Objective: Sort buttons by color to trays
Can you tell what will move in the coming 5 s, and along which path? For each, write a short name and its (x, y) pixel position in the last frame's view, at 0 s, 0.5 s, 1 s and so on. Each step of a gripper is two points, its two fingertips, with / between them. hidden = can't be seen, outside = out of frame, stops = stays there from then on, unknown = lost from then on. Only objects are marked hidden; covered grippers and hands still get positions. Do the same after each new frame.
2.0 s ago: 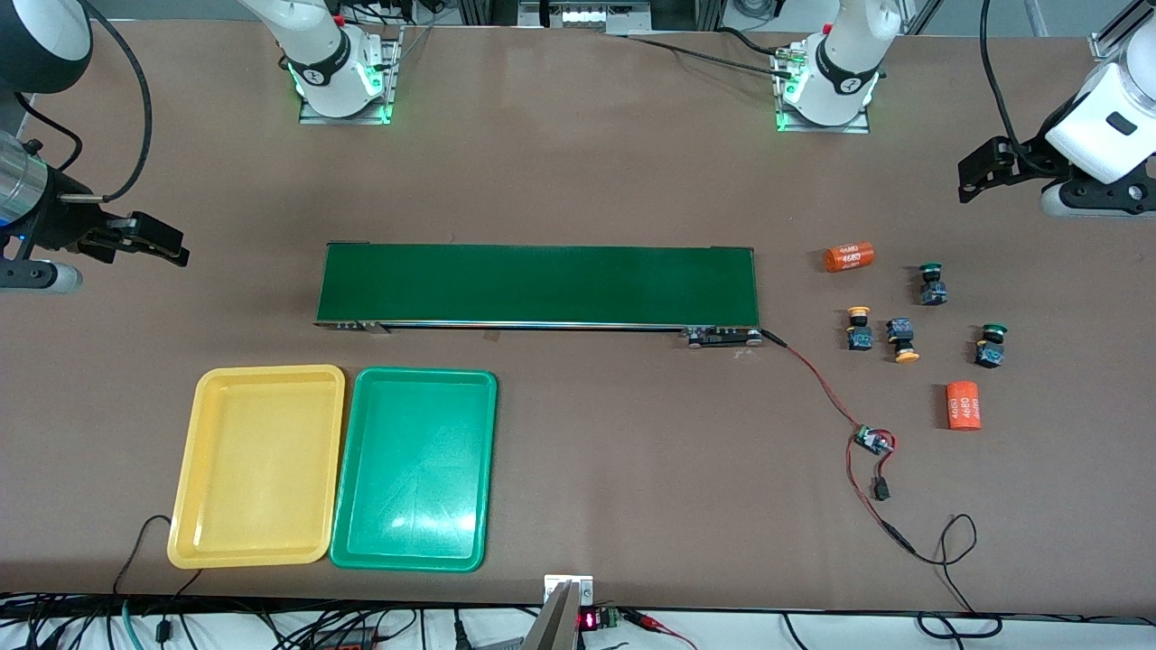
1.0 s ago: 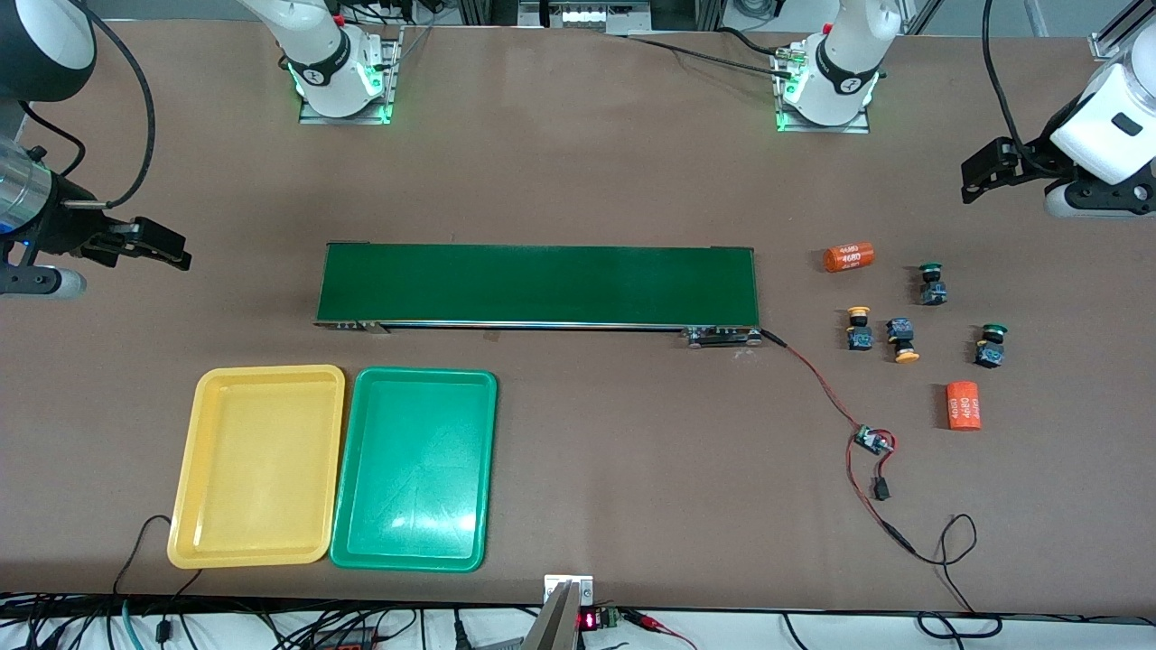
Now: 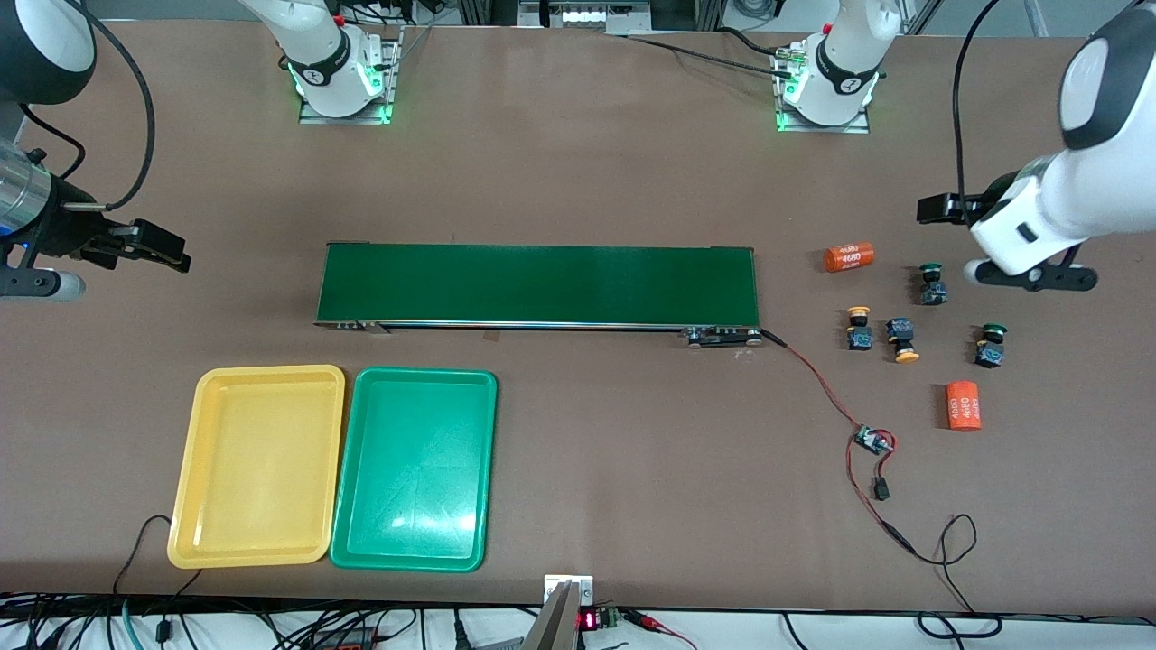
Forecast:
orange cylinder: (849, 256) (849, 256) (849, 256) (849, 256) (849, 256) (851, 258) (846, 272) (758, 285) (692, 284) stops
robot's left gripper: (924, 217)/(989, 221) (877, 229)/(929, 251) (849, 224)/(879, 265) (838, 231)/(857, 272) (836, 238)/(852, 279) (844, 253)/(849, 275) (853, 262)/(856, 286) (756, 273)/(757, 299) (702, 277)/(702, 301) (708, 267)/(712, 315) (784, 263)/(809, 315)

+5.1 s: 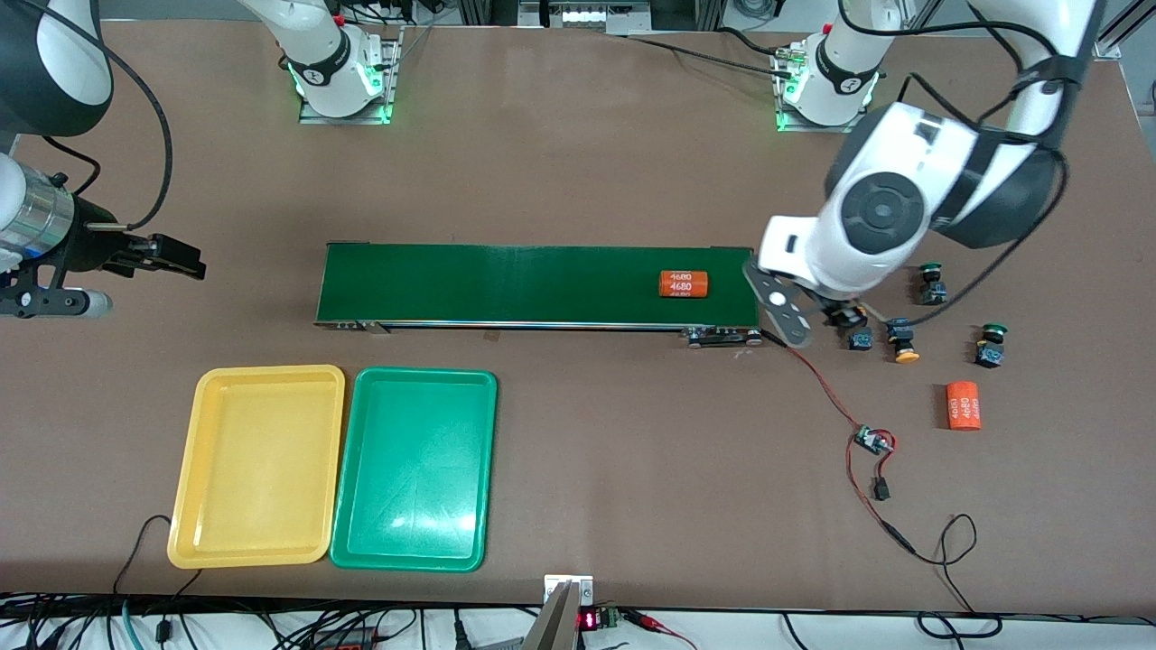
orange cylinder: (683, 283) (671, 281) (659, 280) (649, 280) (638, 280) (627, 280) (615, 280) (603, 280) (592, 280) (580, 280) (569, 279)
yellow push button: (860, 327) hidden (860, 327) (860, 327) (860, 327) (855, 324) (835, 312) (779, 299) (723, 287) (681, 278) (669, 278)
robot's left gripper: (796, 270)/(829, 319) (842, 299)/(899, 327) (884, 331)/(944, 344) (843, 336)/(893, 342) (832, 334)/(878, 338) (841, 339)/(862, 341) (814, 323)/(836, 327) (702, 279)/(724, 282) (679, 291)/(701, 293) (717, 295)/(770, 295) (855, 329)/(912, 327)
robot's right gripper: (135, 271)/(200, 273) (135, 271)/(200, 273) (135, 271)/(200, 273) (136, 271)/(200, 273) (136, 271)/(200, 273) (137, 268)/(201, 270) (139, 264)/(204, 266) (147, 257)/(210, 258) (174, 246)/(234, 246) (211, 218)/(268, 217) (257, 213)/(314, 211)

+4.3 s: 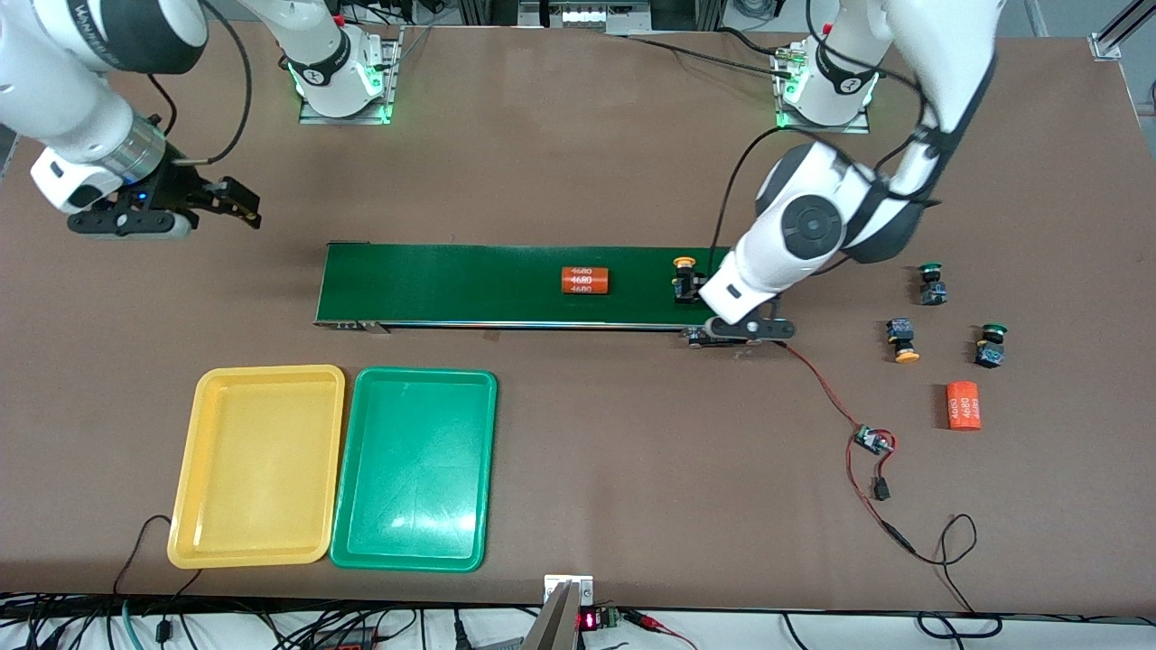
orange cylinder: (583, 280) (572, 279) (561, 278) (551, 278) (540, 278) (528, 278) (517, 278) (508, 278) (496, 278) (486, 278) (476, 278)
yellow push button: (685, 278) (673, 278) (661, 278) (651, 278) (639, 278) (628, 278) (618, 278) (607, 278) (597, 278) (587, 278) (576, 277)
yellow push button: (901, 339) (901, 339) (901, 339) (901, 339) (899, 337) (842, 322) (746, 295) (697, 282) (693, 287) (683, 287) (671, 287)
robot's left gripper: (694, 297)/(739, 299) (800, 318)/(855, 314) (904, 353)/(960, 350) (878, 349)/(927, 347) (877, 337)/(905, 336) (840, 320)/(863, 321) (722, 282)/(744, 286) (687, 279)/(709, 282) (713, 291)/(763, 296) (872, 335)/(926, 332) (962, 391)/(1021, 400)
robot's right gripper: (198, 224)/(255, 224) (250, 213)/(306, 212) (301, 210)/(357, 212) (364, 210)/(418, 214) (378, 215)/(432, 218) (378, 216)/(432, 218) (379, 217)/(432, 219) (379, 218)/(433, 220) (379, 218)/(433, 221) (380, 218)/(434, 220) (399, 225)/(453, 225)

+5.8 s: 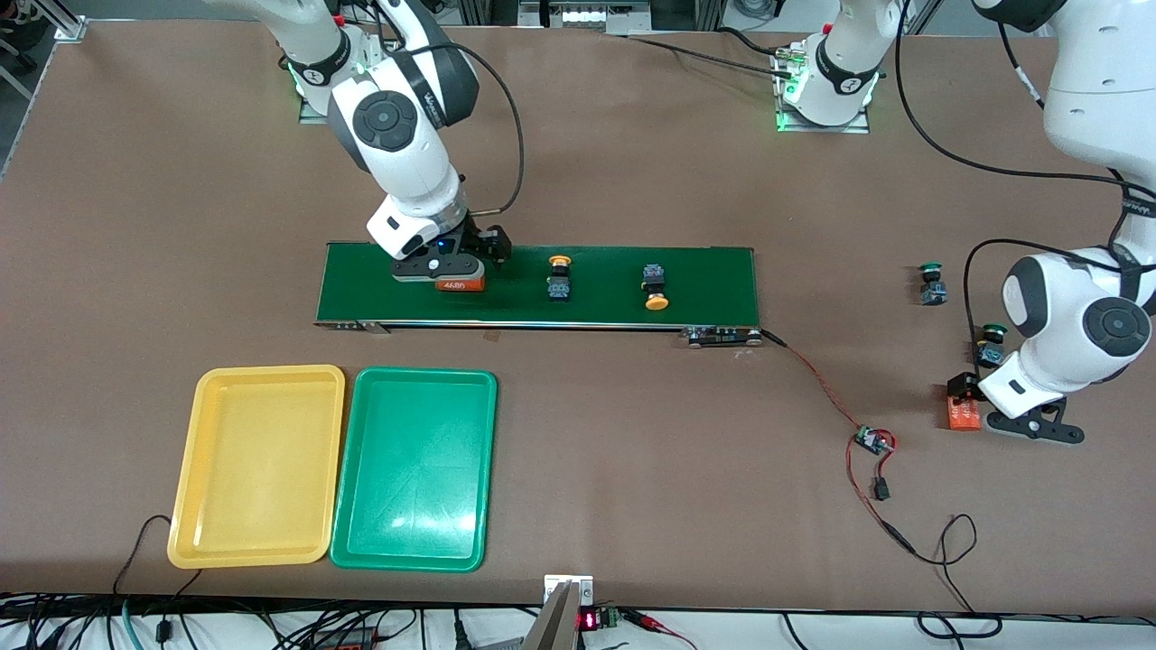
orange cylinder: (461, 278) (450, 277) (439, 277) (429, 276) (420, 276) (410, 276) (400, 276) hidden hidden (367, 276) (355, 276)
yellow push button: (560, 276) (550, 276) (540, 276) (530, 276) (521, 276) hidden hidden hidden hidden (270, 365) (231, 398)
yellow push button: (654, 287) (645, 287) (635, 287) (626, 287) (617, 287) (606, 287) (595, 287) (585, 286) (574, 285) (563, 285) (552, 285)
orange cylinder: (963, 404) (963, 399) (963, 394) (949, 388) (898, 378) (838, 361) (777, 342) (730, 321) (695, 301) (689, 290) (684, 284)
robot's left gripper: (957, 400)/(1012, 410) (938, 405)/(979, 411) (944, 408)/(970, 413) (930, 382)/(958, 391) (888, 368)/(910, 386) (804, 350)/(818, 376) (768, 326)/(772, 354) (724, 294)/(722, 320) (700, 293)/(697, 317) (693, 280)/(689, 310) (714, 275)/(711, 325)
robot's right gripper: (444, 268)/(496, 267) (466, 276)/(516, 275) (468, 276)/(518, 275) (475, 267)/(522, 274) (483, 265)/(531, 270) (484, 268)/(531, 271) (494, 275)/(516, 276) (486, 285)/(503, 286) (385, 330)/(405, 330) (246, 368)/(266, 366) (209, 404)/(229, 401)

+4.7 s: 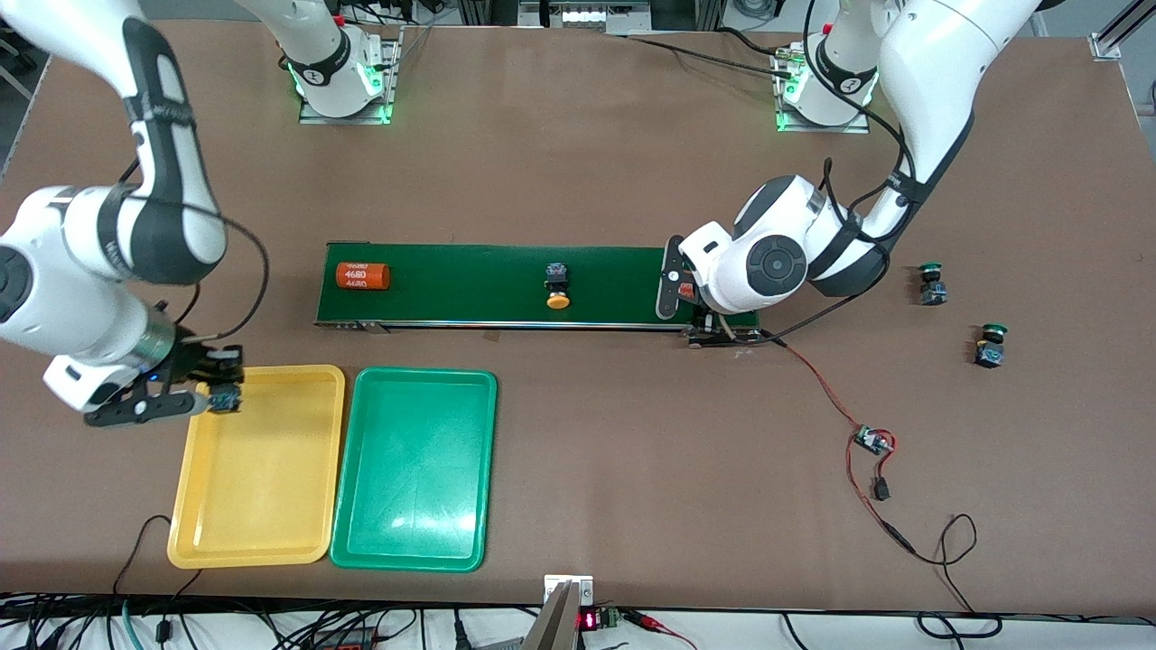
orange cylinder: (361, 276) (351, 275) (339, 274) (329, 274) (318, 274) hidden (271, 283) stops
yellow push button: (224, 383) (237, 411) (257, 426) stops
yellow push button: (558, 285) (546, 285) (534, 285) (524, 285) (513, 285) (502, 285) (491, 285) (481, 285) (471, 285) (460, 285) (432, 294)
orange cylinder: (690, 287) (679, 281) (666, 285) (655, 290) (644, 287) (634, 280) (623, 283) (612, 283) (603, 283) (592, 283) (581, 282)
green push button: (990, 345) (990, 345) hidden hidden (990, 345) (990, 345) (990, 345) (990, 345) (989, 345) (982, 348) (955, 331)
robot's left gripper: (698, 274)/(692, 319) (747, 283)/(752, 335) (853, 329)/(884, 378) (933, 340)/(983, 369) (979, 364)/(1031, 381) (982, 367)/(1035, 384) (972, 345)/(1024, 356) (967, 335)/(1018, 342) (969, 342)/(1004, 347) (970, 348)/(991, 353) (948, 327)/(968, 336)
robot's right gripper: (218, 381)/(239, 378) (225, 415)/(243, 412) (240, 421)/(265, 418) (229, 409)/(279, 405) (255, 361)/(306, 361) (294, 287)/(344, 291) (374, 272)/(425, 274) (421, 273)/(471, 276) (430, 281)/(478, 285) (437, 293)/(478, 296) (426, 304)/(444, 305)

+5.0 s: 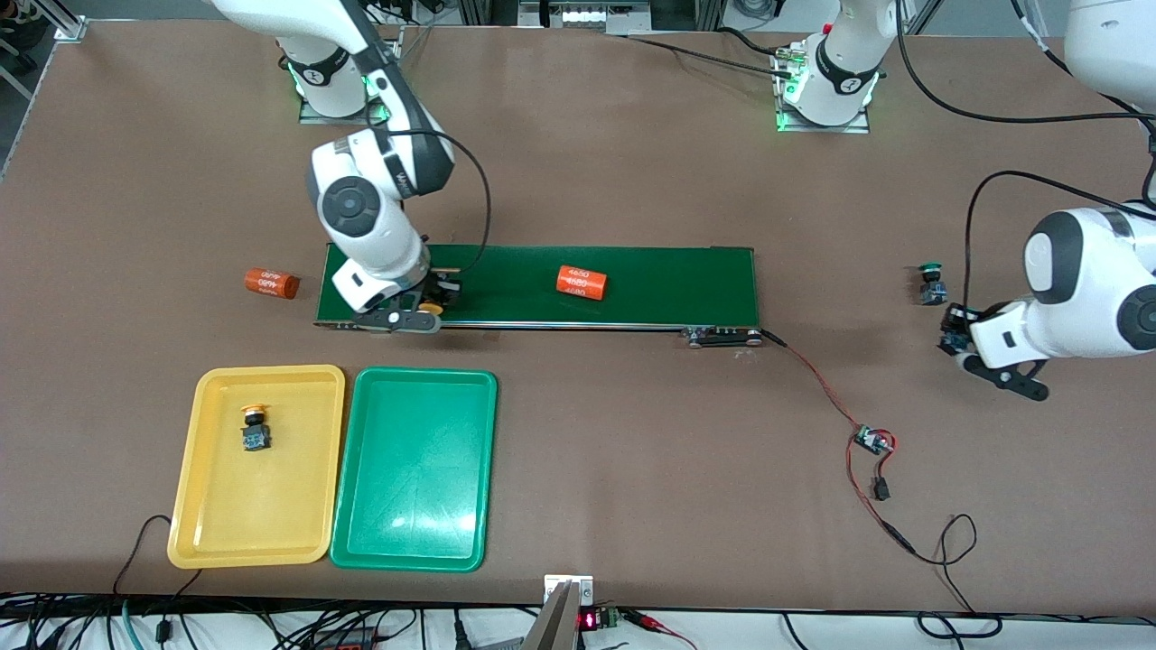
yellow push button: (430, 294) (347, 337) (306, 374) (304, 395) (306, 410) stops
orange cylinder: (580, 282) (571, 282) (560, 282) (550, 282) (538, 282) (528, 282) (518, 282) (507, 282) (497, 282) (486, 282) (476, 280)
green push button: (954, 330) (866, 320) (736, 291) (653, 282) (648, 282) (638, 282) (628, 282) (617, 282) (606, 282) (596, 282) (586, 282)
green push button: (932, 283) hidden (932, 283) (932, 283) (932, 283) hidden hidden (932, 283) (932, 286) (945, 294) (827, 291)
robot's left gripper: (944, 326)/(965, 335) (852, 314)/(872, 322) (713, 282)/(734, 286) (645, 279)/(667, 280) (688, 281)/(740, 277) (832, 299)/(886, 294) (931, 304)/(983, 299) (915, 301)/(960, 300) (912, 288)/(931, 289) (931, 298)/(949, 301) (817, 296)/(834, 301)
robot's right gripper: (423, 305)/(441, 306) (338, 350)/(357, 349) (291, 391)/(310, 389) (294, 407)/(312, 406) (286, 411)/(316, 409) (269, 411)/(321, 406) (249, 383)/(303, 377) (193, 324)/(256, 316) (170, 255)/(235, 246) (237, 228)/(300, 225) (268, 225)/(328, 223)

